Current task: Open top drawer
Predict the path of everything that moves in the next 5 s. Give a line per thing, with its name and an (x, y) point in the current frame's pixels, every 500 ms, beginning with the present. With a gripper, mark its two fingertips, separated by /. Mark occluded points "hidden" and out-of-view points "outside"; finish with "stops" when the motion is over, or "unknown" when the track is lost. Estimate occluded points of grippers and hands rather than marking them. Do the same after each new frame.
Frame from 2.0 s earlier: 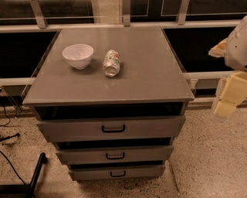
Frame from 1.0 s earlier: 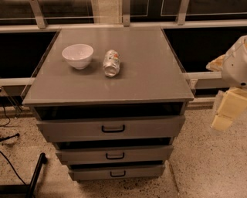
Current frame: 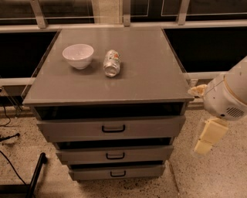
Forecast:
white robot gripper with yellow fingers: (189, 92)/(197, 155) (184, 94)/(191, 157) (180, 100)/(187, 163) (178, 108)/(185, 170) (176, 118)/(184, 179) (173, 123)/(181, 184) (168, 125)/(174, 183) (160, 121)/(165, 176) (153, 117)/(158, 166) (151, 114)/(155, 160) (151, 113)/(155, 159)

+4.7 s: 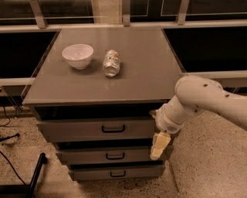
grey top drawer with black handle: (111, 127) (111, 127) (111, 127) (111, 127) (111, 127) (111, 127) (111, 127) (111, 128) (111, 130) (111, 131) (111, 134)
white robot gripper with yellow fingers: (150, 113)/(154, 158) (151, 113)/(155, 160) (151, 113)/(155, 160) (148, 109)/(153, 155) (146, 109)/(151, 153) (146, 110)/(151, 154) (146, 112)/(151, 156) (147, 113)/(152, 157) (148, 116)/(155, 159) (151, 118)/(159, 163) (154, 121)/(163, 167)

